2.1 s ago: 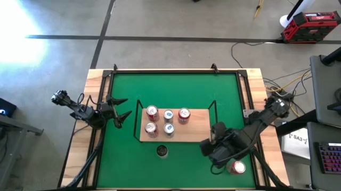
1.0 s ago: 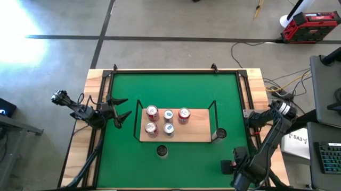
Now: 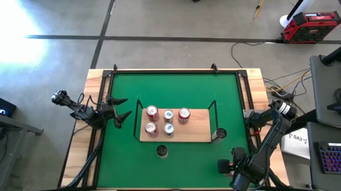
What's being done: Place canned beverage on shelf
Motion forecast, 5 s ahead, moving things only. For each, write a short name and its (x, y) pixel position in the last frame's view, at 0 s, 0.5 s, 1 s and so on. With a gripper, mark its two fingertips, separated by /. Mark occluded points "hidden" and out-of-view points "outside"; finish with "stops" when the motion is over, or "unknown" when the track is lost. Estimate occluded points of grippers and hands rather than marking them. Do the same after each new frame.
red soda can: (236, 168) (224, 168) (212, 160) (203, 156) hidden hidden (196, 149) stops
robot's right gripper: (227, 170)/(238, 171) (221, 168)/(232, 169) (208, 160)/(219, 161) (194, 153)/(204, 151) (190, 151)/(201, 148) (188, 150)/(202, 146) (195, 157)/(208, 151) (224, 151)/(236, 144) (229, 136)/(230, 122) (226, 140)/(224, 126) (222, 142)/(218, 128)

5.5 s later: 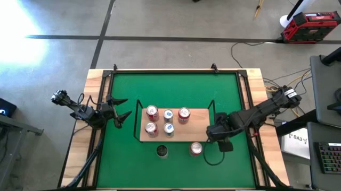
robot's right gripper: (218, 143)/(216, 130) (216, 140)/(216, 131) (218, 141)/(221, 133) (225, 143)/(234, 142) (229, 143)/(236, 150) (229, 143)/(237, 150) (229, 143)/(238, 151) (228, 142)/(239, 151) (226, 150)/(238, 145) (225, 150)/(232, 141) (230, 157)/(232, 145)

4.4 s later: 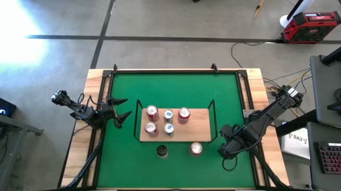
robot's right gripper: (224, 150)/(232, 141) (229, 156)/(233, 145) (230, 155)/(233, 143) (227, 152)/(235, 144) (224, 151)/(234, 152) (221, 152)/(231, 157) (220, 151)/(229, 159) (220, 151)/(231, 157) (218, 153)/(232, 155) (217, 156)/(230, 154) (217, 157)/(229, 157)

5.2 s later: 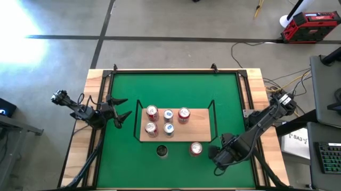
silver can with black lid: hidden (216, 161) hidden hidden hidden hidden hidden (203, 110) (202, 112) stops
robot's right gripper: (218, 158)/(228, 159) (215, 163)/(224, 163) (213, 158)/(222, 154) (208, 146)/(217, 142) (204, 128)/(212, 122) (201, 118)/(207, 111) (199, 117)/(206, 110) (198, 113)/(206, 107) (197, 114)/(205, 109) stops

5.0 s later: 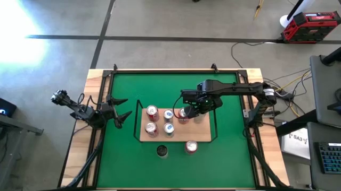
robot's right gripper: (195, 115)/(204, 111) (197, 115)/(206, 112) (197, 114)/(207, 111) (196, 116)/(209, 112) (200, 125)/(212, 120) (197, 151)/(205, 140) (199, 155)/(198, 141) (193, 154)/(190, 140) (191, 155)/(188, 141) (186, 152)/(187, 139) (185, 149)/(191, 140)

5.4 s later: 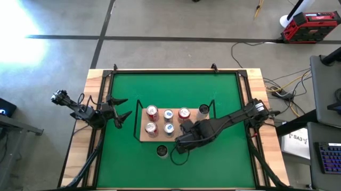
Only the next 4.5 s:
robot's right gripper: (183, 143)/(192, 137) (181, 132)/(192, 131) (179, 130)/(191, 129) (179, 128)/(190, 127) (178, 128)/(190, 127) (177, 131)/(192, 129) (181, 147)/(194, 140) (181, 149)/(196, 146) (189, 147)/(204, 143) (180, 162)/(193, 156)

